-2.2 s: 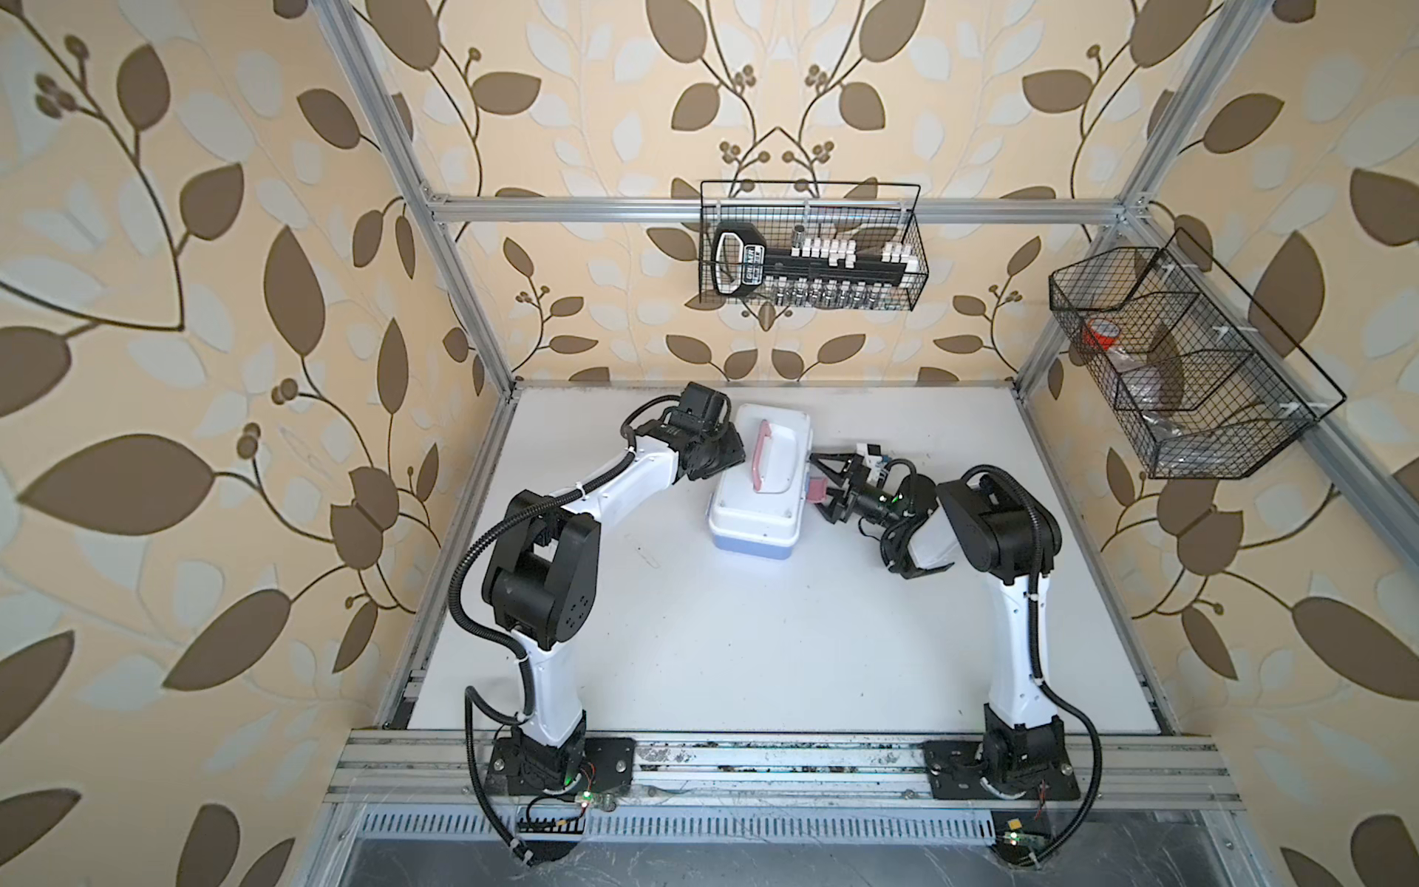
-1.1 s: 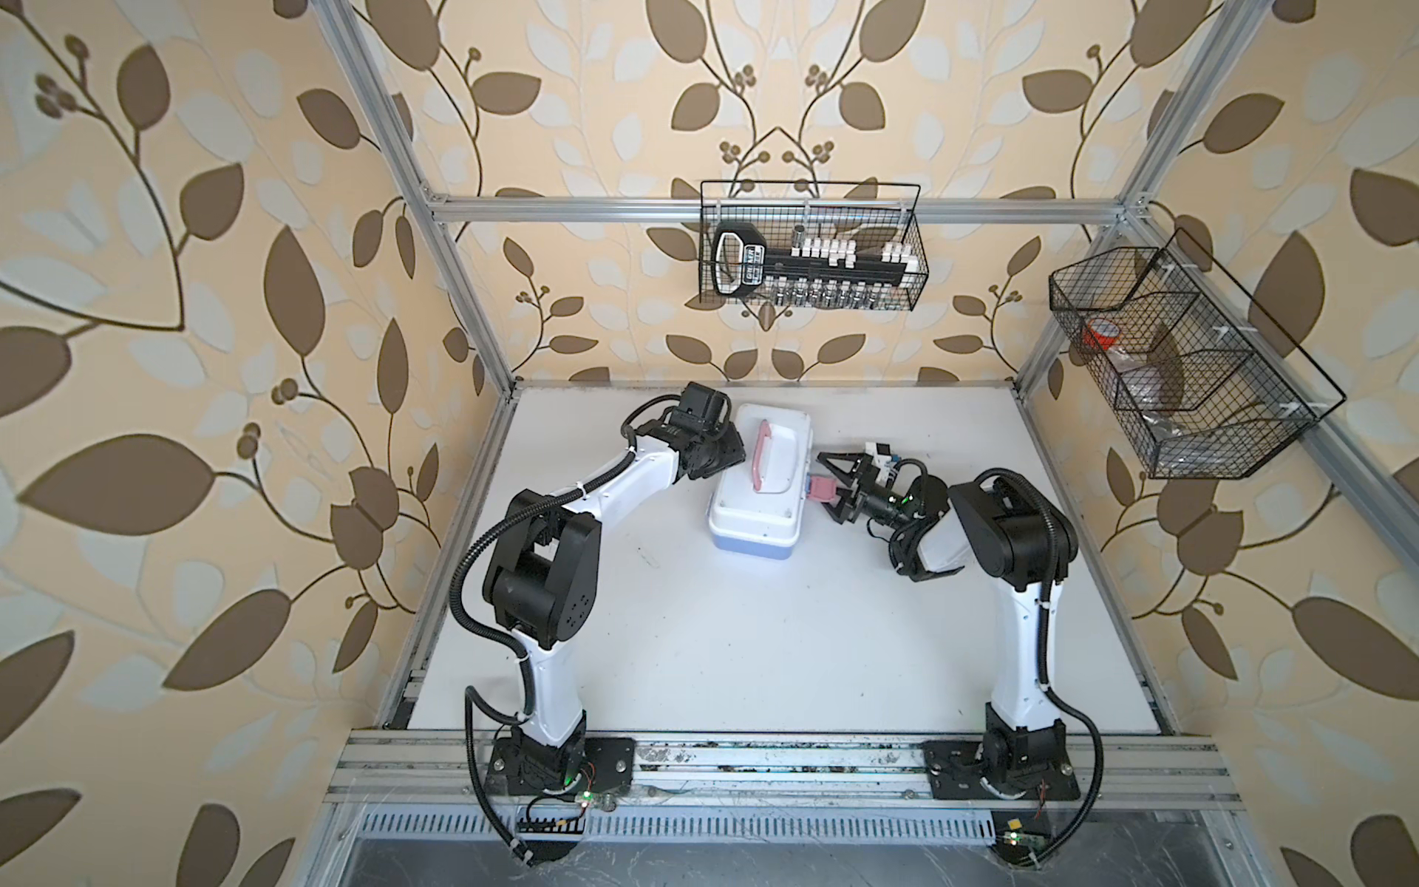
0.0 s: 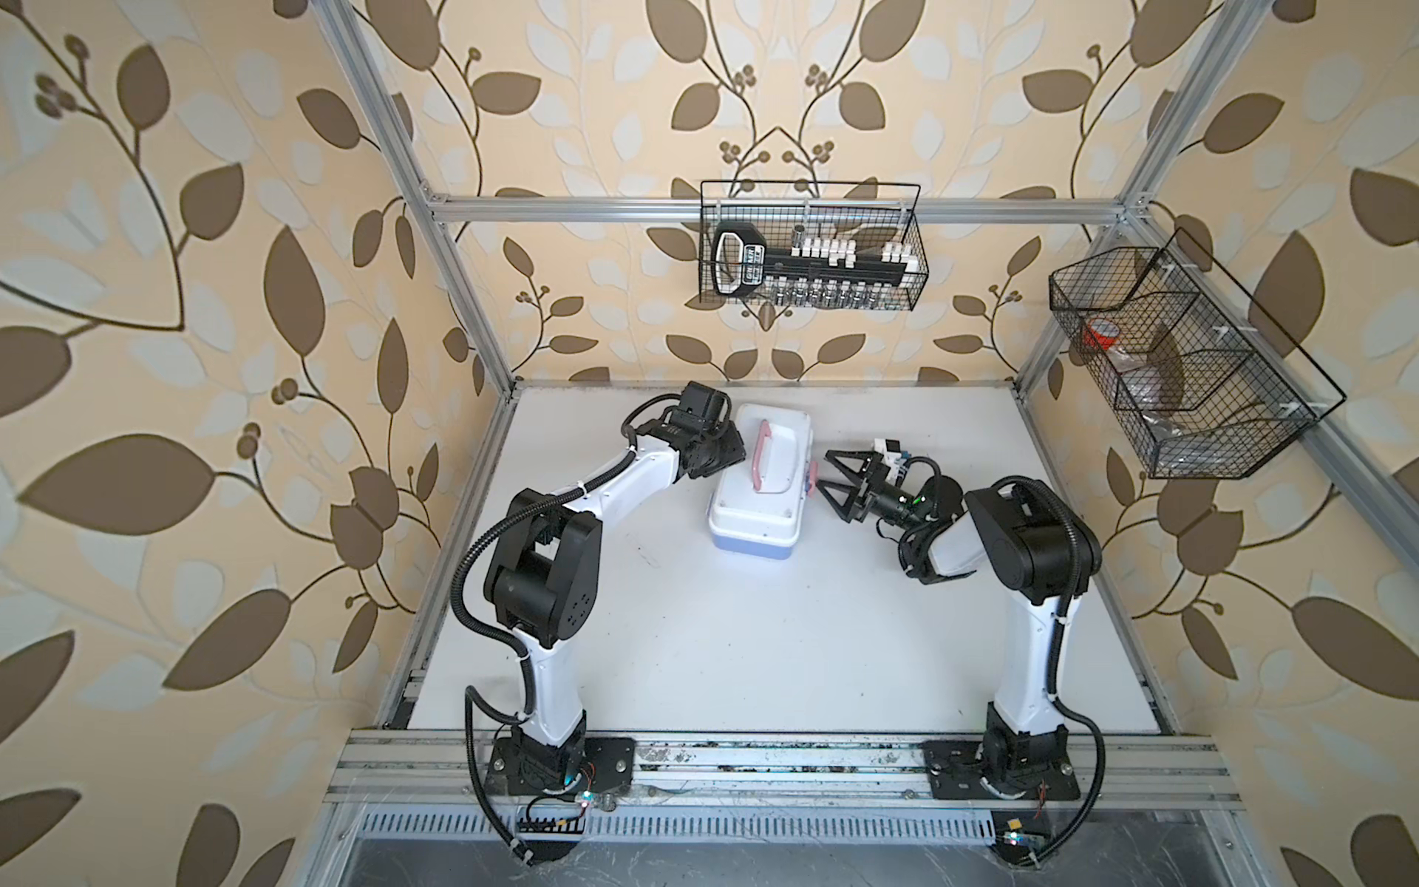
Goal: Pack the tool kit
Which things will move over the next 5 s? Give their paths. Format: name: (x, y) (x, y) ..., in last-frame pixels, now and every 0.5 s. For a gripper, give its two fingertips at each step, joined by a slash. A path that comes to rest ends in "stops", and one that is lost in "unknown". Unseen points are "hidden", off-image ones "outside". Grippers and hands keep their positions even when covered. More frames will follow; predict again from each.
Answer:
robot's right gripper: (827, 456)/(818, 484) (825, 455)/(816, 483) (824, 457)/(816, 482) (822, 471)/(818, 485) (820, 473)/(818, 479) (817, 476)/(817, 476) (815, 484)/(815, 486) (815, 481)/(815, 492) (815, 471)/(813, 490) stops

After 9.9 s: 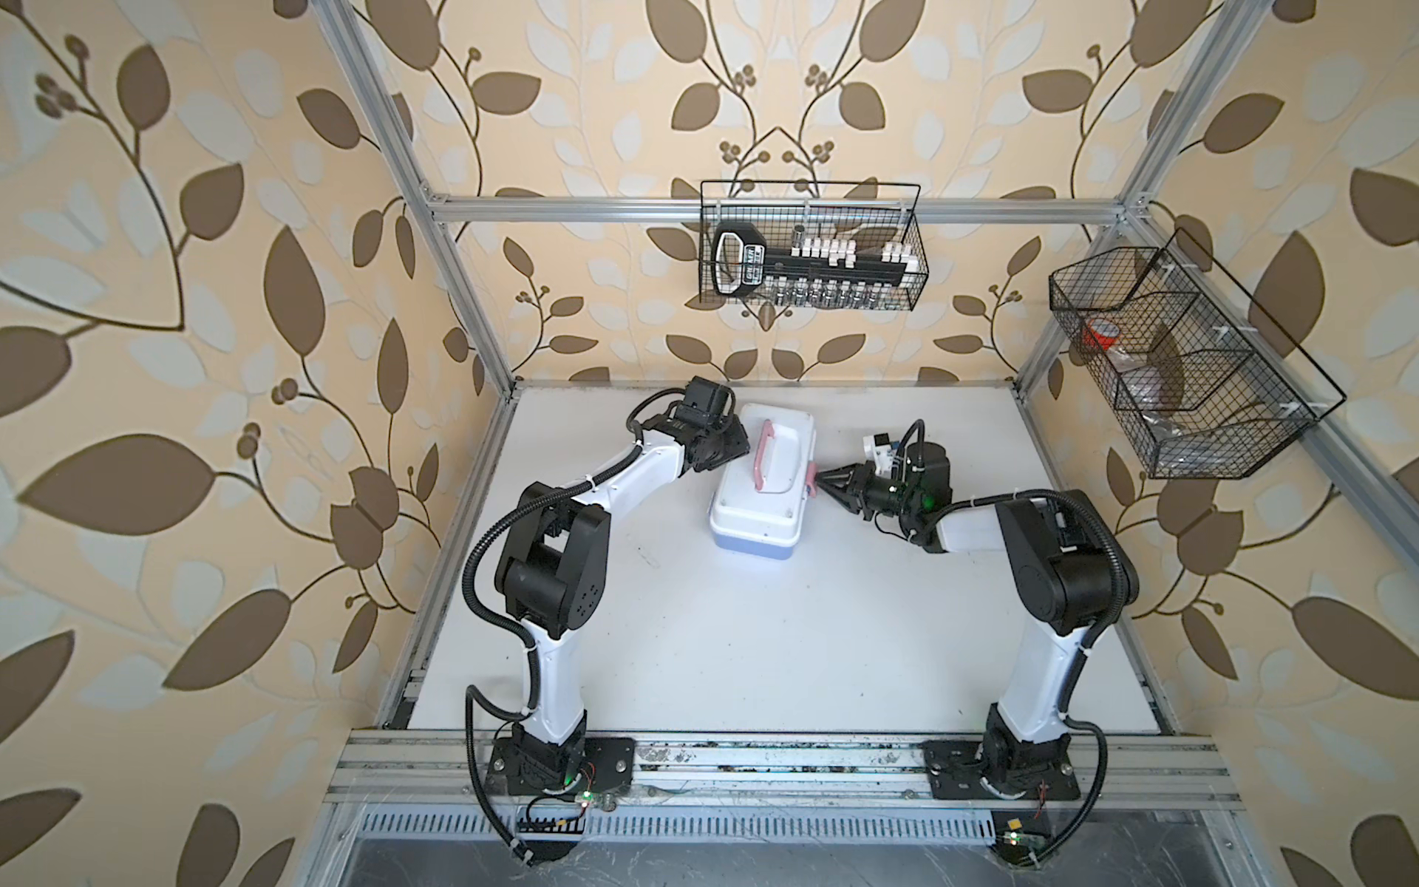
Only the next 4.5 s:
robot's left gripper: (730, 451)/(747, 443) (730, 450)/(747, 443) (730, 450)/(747, 443) (730, 450)/(747, 443) (730, 450)/(747, 443) (730, 450)/(747, 442) (675, 452)/(725, 435) (575, 476)/(638, 469) (528, 519)/(581, 507) (555, 527)/(608, 519)
robot's right gripper: (816, 477)/(818, 483) (811, 482)/(815, 488) (813, 480)/(813, 480) (816, 479)/(816, 480) (814, 488)/(815, 489) (810, 495)/(811, 496) (877, 467)/(892, 477) (908, 503)/(968, 506) (943, 512)/(1003, 523) (927, 515)/(984, 519)

